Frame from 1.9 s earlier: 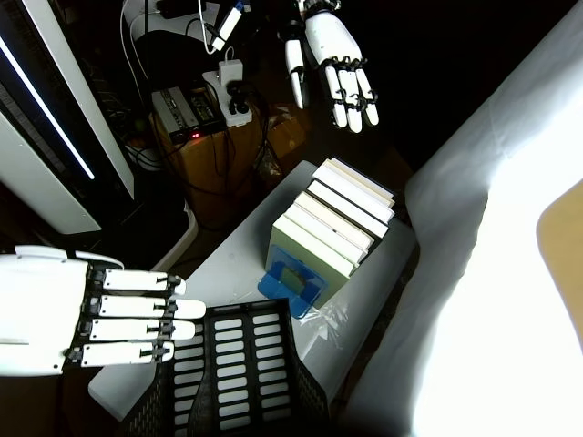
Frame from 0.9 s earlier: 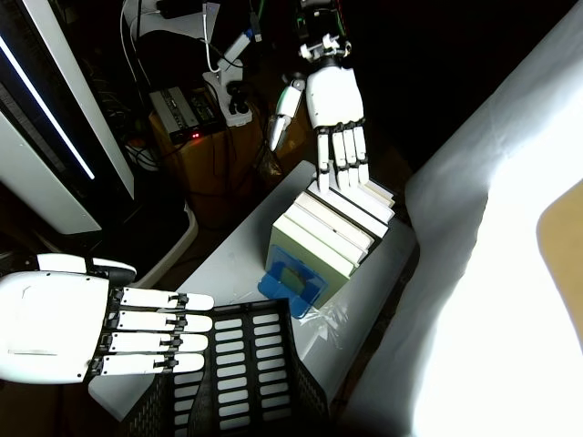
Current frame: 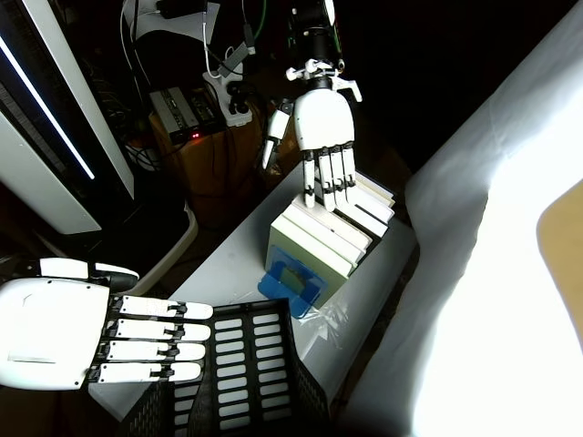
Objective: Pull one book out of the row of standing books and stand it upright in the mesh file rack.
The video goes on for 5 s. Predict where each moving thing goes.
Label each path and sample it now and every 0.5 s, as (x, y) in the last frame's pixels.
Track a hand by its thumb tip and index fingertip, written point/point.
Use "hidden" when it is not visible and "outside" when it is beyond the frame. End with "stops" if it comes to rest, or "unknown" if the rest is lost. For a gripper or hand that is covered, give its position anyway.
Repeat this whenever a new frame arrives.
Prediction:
beige hardcover book: (322, 239) (309, 230) (297, 222) (290, 216) stops
left robot hand: (138, 277)/(212, 311) (135, 279)/(208, 316) (133, 282)/(206, 318) (131, 285)/(204, 320) (133, 275)/(206, 305) (156, 234)/(224, 224) (213, 193)/(258, 174) (233, 192)/(273, 171) (252, 190)/(288, 168) (268, 188)/(300, 166) (270, 185)/(305, 164)
right robot hand: (264, 168)/(310, 206) (253, 152)/(288, 192) (237, 139)/(267, 180) (225, 129)/(255, 172) (228, 117)/(262, 160) (270, 99)/(320, 130) (312, 87)/(376, 96) (323, 83)/(386, 87) (334, 79)/(396, 78) (344, 75)/(405, 69) (351, 70)/(410, 63)

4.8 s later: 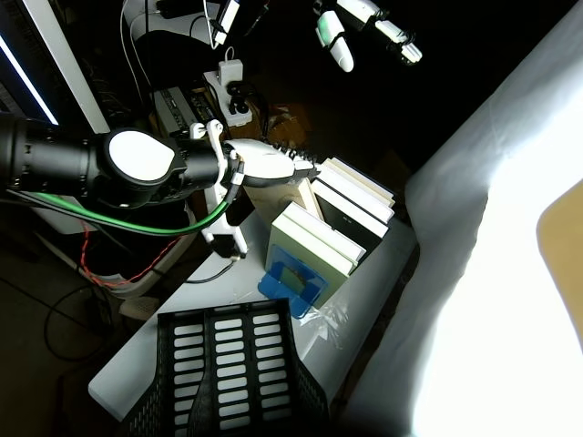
beige hardcover book: (288, 214) (288, 214) (288, 214) (289, 216) (287, 217) (286, 217) (285, 215) (287, 210) (294, 204) (303, 199) (308, 205)
left robot hand: (271, 186)/(304, 166) (266, 184)/(308, 161) (259, 187)/(300, 165) (258, 191)/(295, 173) (258, 195)/(289, 180) (259, 197)/(286, 183) (257, 194)/(285, 180) (260, 188)/(288, 173) (266, 181)/(295, 164) (274, 174)/(307, 159) (278, 181)/(316, 168)
right robot hand: (350, 71)/(409, 64) (354, 66)/(412, 60) (353, 65)/(409, 65) (353, 65)/(409, 65) (353, 64)/(408, 64) (353, 64)/(408, 63) (353, 63)/(407, 62) stops

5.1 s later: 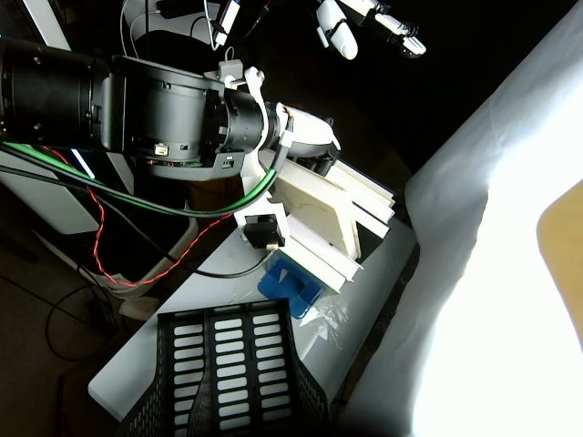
beige hardcover book: (309, 207) (317, 209) (327, 208) (340, 225) (325, 264) (310, 297) (296, 305) (282, 313) (271, 323) (271, 346) (271, 368)
left robot hand: (279, 183)/(317, 170) (284, 186)/(326, 173) (290, 186)/(338, 169) (297, 198)/(348, 177) (282, 234)/(337, 216) (268, 264)/(326, 250) (260, 275)/(313, 263) (252, 285)/(301, 275) (246, 298)/(292, 290) (247, 320)/(296, 312) (247, 343)/(299, 335)
right robot hand: (353, 58)/(413, 56) (353, 59)/(415, 57) (353, 60)/(415, 59) (350, 63)/(414, 63) (348, 66)/(412, 68) (346, 69)/(409, 72) (343, 71)/(406, 74) (339, 73)/(403, 75) stops

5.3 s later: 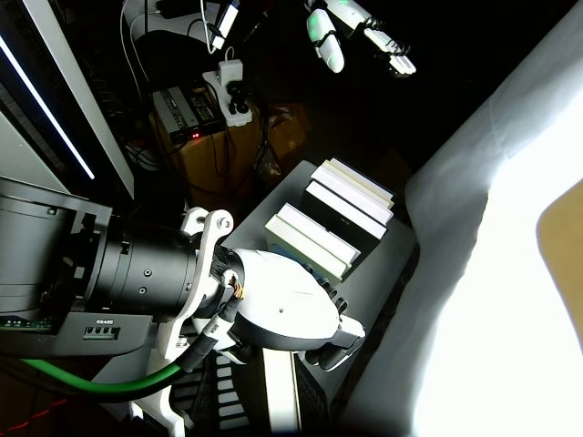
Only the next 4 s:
beige hardcover book: (271, 381) (268, 391) (264, 400) (262, 404) (262, 391) (267, 377) (272, 368) stops
left robot hand: (248, 357)/(302, 349) (244, 369)/(299, 366) (240, 382)/(296, 383) (238, 390)/(296, 394) (244, 385)/(310, 376) (240, 371)/(324, 344) (237, 325)/(331, 285) (235, 244)/(323, 218) (200, 198)/(305, 214)

